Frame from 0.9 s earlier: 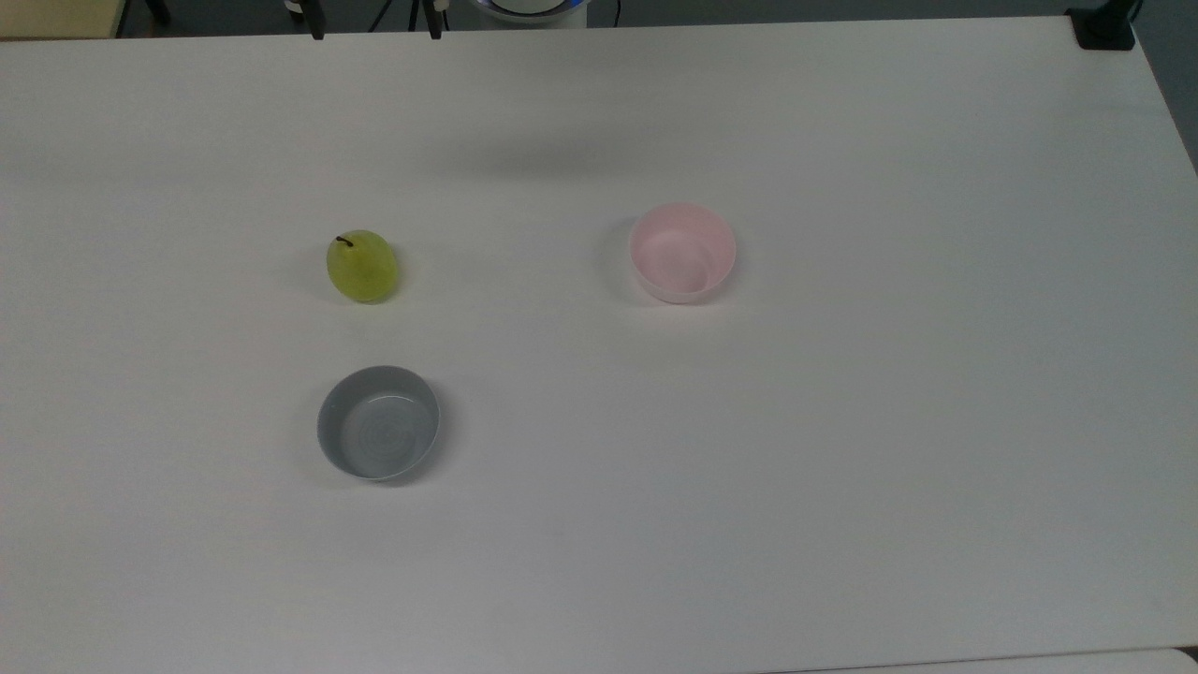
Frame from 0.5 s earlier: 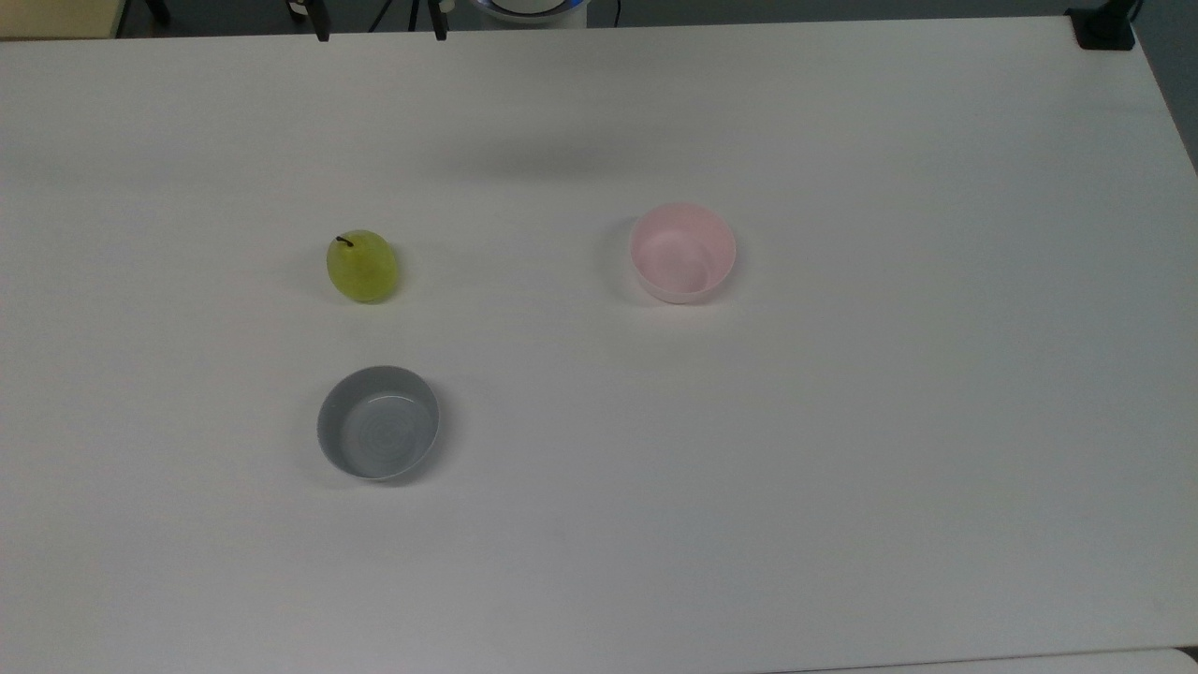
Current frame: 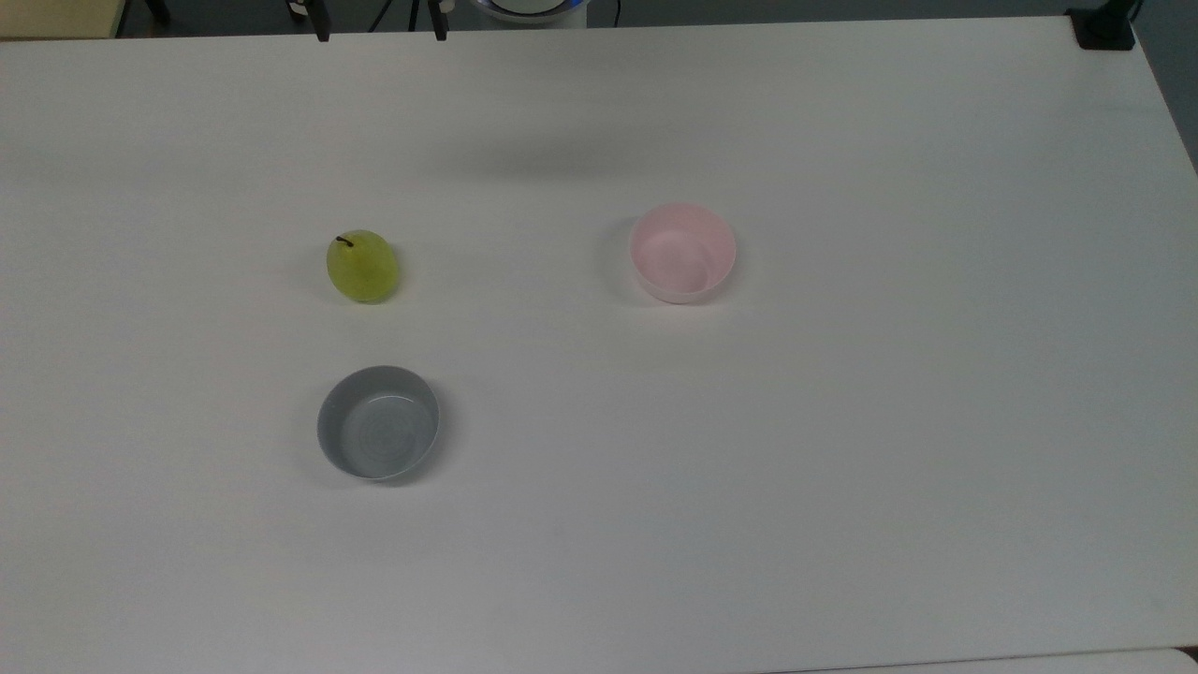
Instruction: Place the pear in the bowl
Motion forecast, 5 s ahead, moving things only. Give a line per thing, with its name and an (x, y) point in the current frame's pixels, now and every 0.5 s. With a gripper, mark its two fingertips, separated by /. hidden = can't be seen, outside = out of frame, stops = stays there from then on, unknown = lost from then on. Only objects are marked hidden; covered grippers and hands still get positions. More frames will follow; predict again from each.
green pear: (363, 268) (363, 268) (363, 268) (363, 268) (363, 268) (365, 268) (367, 268) (362, 258) (358, 219) (352, 163) (395, 139)
black two-finger gripper: (324, 39)/(442, 39) (327, 59)/(445, 47) (307, 127)/(420, 111) (302, 182)/(406, 170) (307, 224)/(403, 219) (318, 254)/(399, 251) (334, 262)/(391, 260) (330, 251)/(385, 249) (323, 213)/(382, 210) (313, 156)/(376, 154) (357, 131)/(424, 128)

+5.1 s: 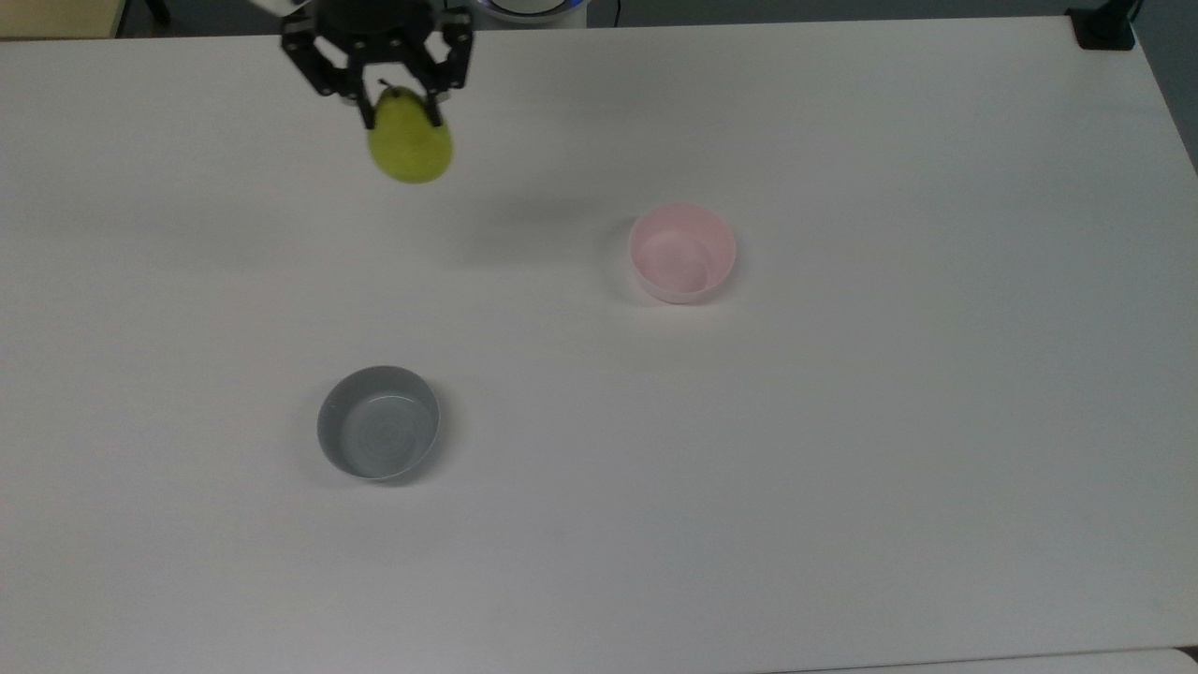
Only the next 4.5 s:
green pear: (408, 135) (560, 118) (629, 160) (658, 210) (674, 240) (682, 256) stops
black two-finger gripper: (371, 127)/(438, 124) (526, 113)/(592, 105) (601, 157)/(659, 146) (632, 208)/(684, 197) (649, 238)/(700, 228) (623, 226)/(689, 217) (558, 175)/(653, 165) (448, 96)/(559, 98) (349, 56)/(465, 61) (298, 55)/(417, 57)

